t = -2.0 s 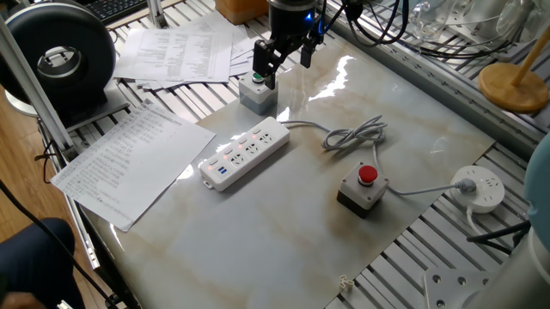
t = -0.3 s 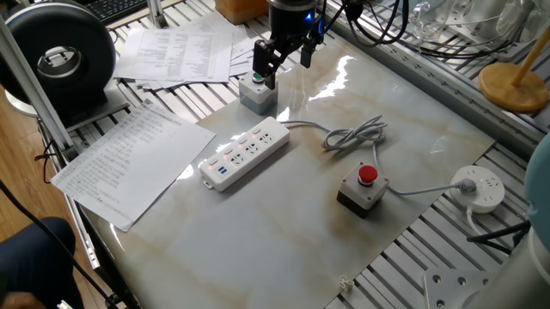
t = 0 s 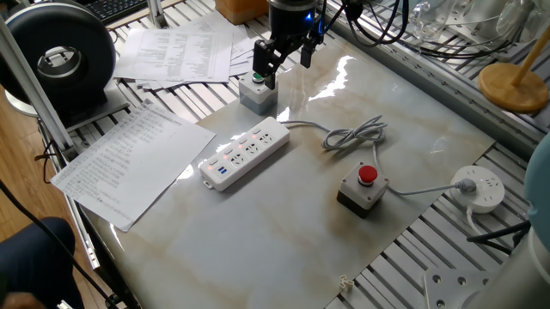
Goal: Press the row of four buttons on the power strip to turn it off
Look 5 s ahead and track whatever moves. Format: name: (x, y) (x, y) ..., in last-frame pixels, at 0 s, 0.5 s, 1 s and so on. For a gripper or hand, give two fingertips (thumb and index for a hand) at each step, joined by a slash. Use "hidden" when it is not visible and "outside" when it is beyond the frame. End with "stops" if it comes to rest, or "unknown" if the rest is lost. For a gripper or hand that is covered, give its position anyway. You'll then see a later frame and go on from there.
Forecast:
handwritten paper sheet: (133, 163) (133, 163) (133, 163) (133, 163) (133, 163) (133, 163) (135, 162) (145, 159) stops
hand on the left: outside outside outside outside outside (55, 285)/(48, 271) (92, 205)/(91, 188) (133, 186)/(132, 174) stops
hand on the right: outside outside outside outside outside outside outside (112, 252)/(150, 231) (156, 210)/(188, 198) stops
gripper: (270, 86)/(302, 68) (285, 75)/(286, 75) (286, 65)/(286, 64) (289, 72)/(290, 72) (286, 79)/(286, 79) (275, 87)/(275, 87) (268, 95)/(268, 95) (275, 99)/(275, 98) (275, 96)/(275, 96) (264, 104)/(264, 104) (259, 124)/(259, 124)

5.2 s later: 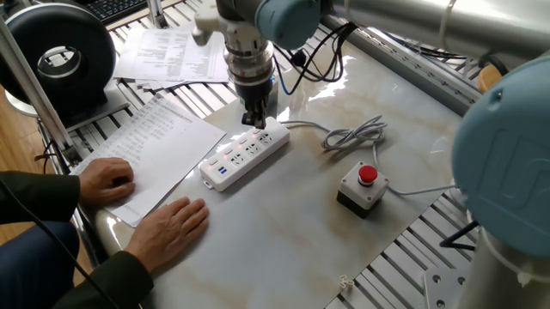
white power strip: (245, 154) (245, 154) (246, 153) (251, 149) (260, 139) (260, 139) (260, 139) (260, 139) (267, 134) (276, 125) (276, 125)
hand on the right: (156, 210)/(188, 199) (156, 210)/(188, 199) (162, 203)/(195, 192) (177, 187)/(211, 176) (188, 174)/(222, 169) (188, 174)/(221, 169) (188, 174)/(221, 169) (188, 174)/(221, 169) (195, 167)/(228, 162) (205, 158)/(238, 153) (204, 159)/(235, 155)
gripper: (260, 127)/(260, 127) (259, 131)/(259, 130) (258, 130)/(258, 130) (249, 126)/(249, 126) (248, 122)/(248, 122) (254, 119)/(254, 119) (257, 125)/(257, 124) (258, 129)/(258, 128) (251, 130)/(251, 130) (249, 127)/(249, 127) (255, 119)/(255, 118)

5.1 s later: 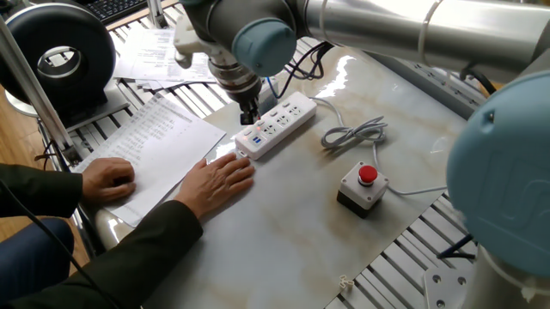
white power strip: (276, 125) (276, 125) (276, 125) (278, 124) (288, 118) stops
hand on the right: (204, 160)/(235, 155) (204, 160)/(235, 155) (204, 160)/(235, 155) (206, 158)/(238, 151) (214, 151)/(249, 145) (210, 159)/(241, 151) (209, 160)/(236, 152) (209, 160)/(236, 152) (212, 156)/(243, 148) (214, 153)/(243, 143) (214, 152)/(241, 142)
gripper: (256, 118)/(256, 118) (262, 119)/(262, 118) (264, 124)/(264, 124) (256, 124)/(256, 123) (254, 122)/(254, 121) (258, 118)/(258, 118) (261, 119)/(261, 119) (261, 127)/(261, 127) (253, 121)/(253, 120) (245, 106)/(245, 106) (242, 95)/(243, 95)

